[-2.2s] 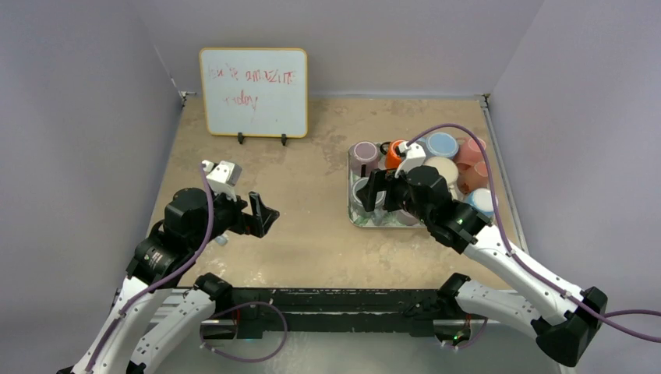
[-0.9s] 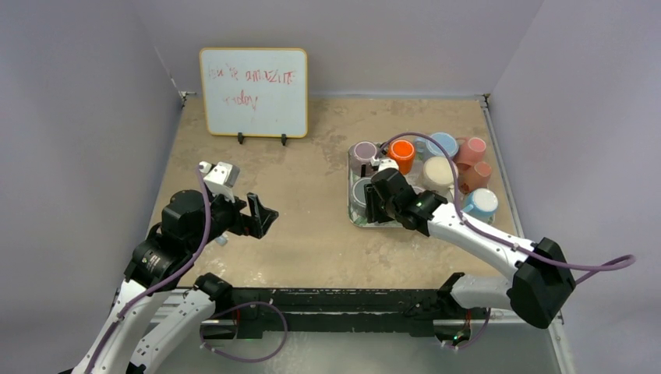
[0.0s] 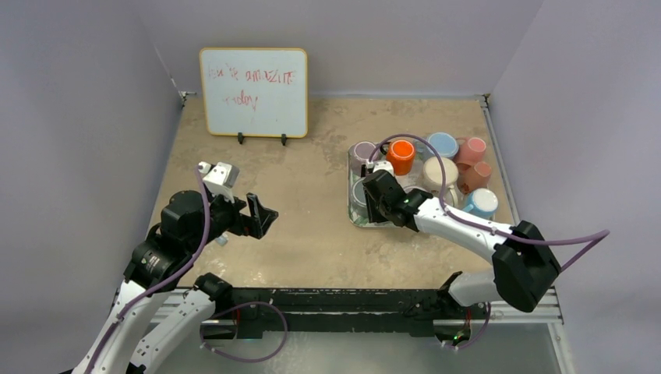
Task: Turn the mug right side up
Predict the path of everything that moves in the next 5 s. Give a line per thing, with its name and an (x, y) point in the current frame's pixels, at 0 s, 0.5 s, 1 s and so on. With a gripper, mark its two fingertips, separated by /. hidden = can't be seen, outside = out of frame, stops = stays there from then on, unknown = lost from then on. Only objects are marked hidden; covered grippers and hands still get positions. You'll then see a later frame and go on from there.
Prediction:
grey mug: (369, 196) (369, 194) (370, 192) (366, 197) (362, 201) (359, 204) (357, 206) (361, 208) (364, 210) (365, 206) (368, 203)
robot's left gripper: (248, 202)/(277, 212) (248, 202)/(277, 212) (249, 202)/(277, 212) (249, 203)/(277, 211) (261, 213)/(285, 215) (269, 212)/(290, 212) (274, 213)/(295, 211) stops
robot's right gripper: (371, 213)/(381, 211) (372, 212)/(380, 211) (374, 212)/(378, 211) (372, 209)/(377, 209) (366, 210)/(370, 210) (366, 205)/(370, 206) (366, 202)/(370, 203) (376, 204)/(380, 204) (371, 207)/(375, 207) (373, 217)/(377, 216) (373, 220)/(377, 219)

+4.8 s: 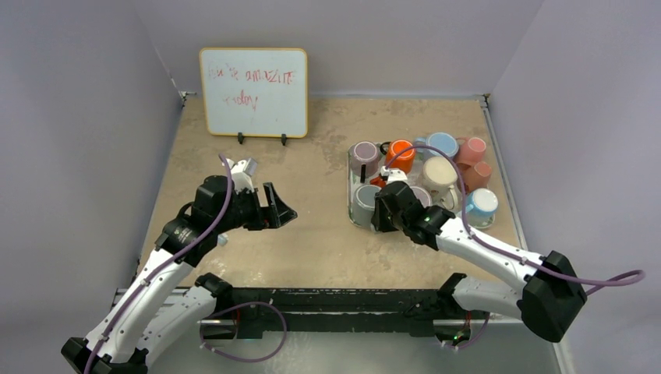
grey mug: (366, 205) (370, 201) (373, 198) (375, 196) (363, 193) (345, 185) (324, 171) (311, 166) (305, 162) (302, 161) (300, 175)
robot's left gripper: (274, 215)/(295, 213) (274, 215)/(296, 214) (273, 216)/(295, 214) (271, 216)/(294, 215) (277, 219)/(297, 217) (283, 214)/(302, 211) (298, 210)/(307, 204) (307, 196)/(311, 190) (311, 190)/(312, 186) (311, 189)/(311, 187) (302, 202)/(304, 200)
robot's right gripper: (374, 219)/(378, 219) (374, 219)/(379, 219) (375, 222)/(383, 221) (377, 221)/(382, 221) (369, 213)/(373, 213) (342, 204)/(345, 206) (323, 187)/(324, 189) (311, 183)/(312, 185) (306, 182)/(306, 185) (304, 181)/(304, 183) (297, 194)/(297, 196)

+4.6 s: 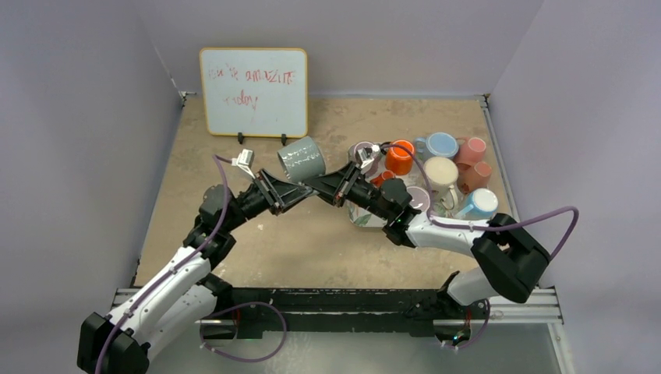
grey mug: (302, 161) (300, 177) (298, 193) (297, 199) (297, 198) (295, 190) (293, 188) (292, 182) (294, 182) (297, 187) (300, 187)
robot's left gripper: (310, 190)/(311, 188) (301, 204)/(303, 202) (293, 215)/(295, 213) (296, 215)/(299, 212) (292, 226)/(299, 220) (295, 223)/(301, 217) (300, 218)/(304, 213) (302, 214)/(305, 210) (305, 212)/(306, 211) stops
robot's right gripper: (304, 182)/(304, 184) (297, 196)/(297, 199) (296, 209)/(296, 212) (298, 215)/(299, 218) (298, 212)/(298, 215) (296, 206)/(297, 209) (295, 204)/(295, 207) (295, 205)/(295, 207) (296, 206)/(296, 208) (299, 211)/(299, 212) (303, 211)/(303, 212)

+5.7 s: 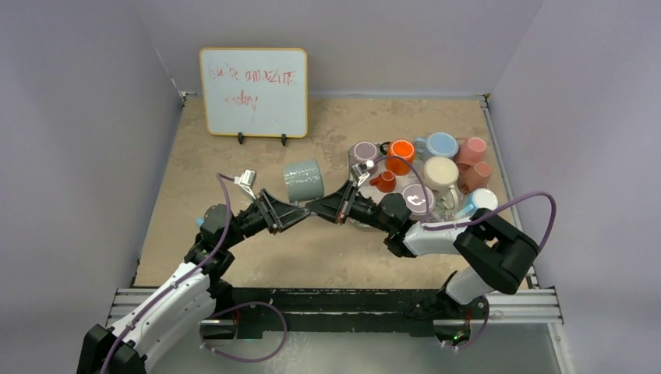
grey mug: (304, 183) (299, 183) (297, 187) (290, 200) (279, 206) (271, 201) hidden hidden hidden hidden (210, 170)
robot's left gripper: (307, 211)/(308, 209) (309, 211)/(309, 210) (306, 216)/(306, 215) (299, 217)/(301, 216) (283, 224)/(286, 222) (259, 212)/(264, 210) (233, 198)/(238, 195) (216, 180)/(220, 177) (214, 176)/(218, 173) (212, 174)/(228, 163) (221, 166)/(249, 153)
robot's right gripper: (305, 206)/(305, 207) (302, 206)/(302, 207) (300, 211)/(300, 212) (304, 216)/(308, 220) (321, 204)/(331, 201) (323, 207)/(336, 204) (327, 212)/(340, 207) (336, 223)/(350, 215) (341, 227)/(356, 217) (342, 228)/(359, 219) (350, 203)/(377, 203)

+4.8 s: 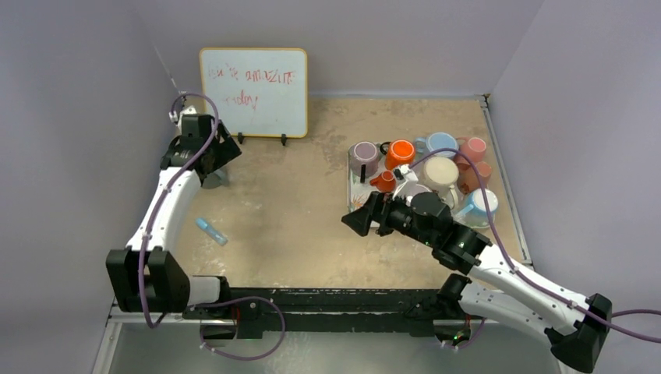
mauve mug with black handle: (364, 159) (364, 159) (364, 159) hidden hidden hidden hidden hidden (360, 155) (325, 158) (303, 158)
robot's left gripper: (209, 167)/(235, 152) (245, 188)/(270, 178) (251, 196)/(277, 193) (250, 202)/(276, 199) (249, 202)/(275, 199) (247, 202)/(273, 199) (247, 202)/(273, 199) (248, 202)/(274, 199) (248, 202)/(274, 199) (269, 197)/(289, 194) (286, 195)/(293, 187)
robot's right gripper: (343, 218)/(364, 213) (348, 190)/(378, 190) (358, 175)/(375, 176) (356, 172)/(369, 173) (357, 165)/(368, 166) (359, 167)/(367, 168) (362, 167)/(364, 167) (365, 169)/(368, 170) (359, 167)/(361, 167) (328, 172)/(330, 173) (309, 168)/(310, 168)

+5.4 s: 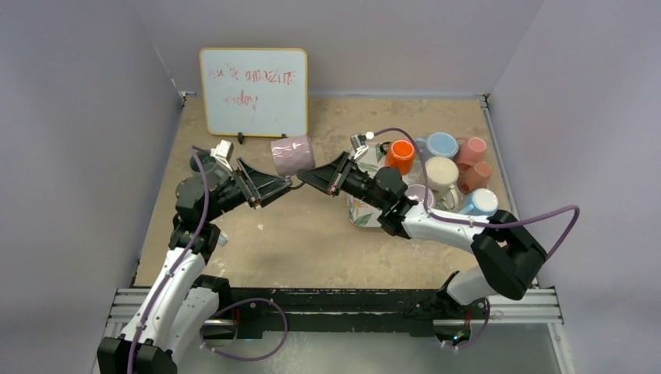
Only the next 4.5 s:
mauve mug with black handle: (292, 156) (284, 159) (282, 157) (280, 161) (278, 165) (274, 169) (263, 171) (251, 173) (247, 164) (246, 161)
robot's left gripper: (289, 186)/(290, 180) (289, 186)/(289, 182) (290, 184)/(290, 183) (289, 186)/(289, 184) (289, 188)/(289, 187) (283, 193)/(284, 191) (259, 192)/(262, 190) (247, 176)/(251, 174) (245, 164)/(248, 162) (246, 159)/(250, 157)
robot's right gripper: (298, 174)/(298, 175) (289, 179)/(289, 180) (286, 177)/(286, 178) (286, 179)/(286, 180) (290, 186)/(290, 189) (302, 187)/(306, 189) (320, 188)/(329, 184) (330, 195)/(341, 189) (338, 197)/(350, 190) (337, 199)/(350, 192)

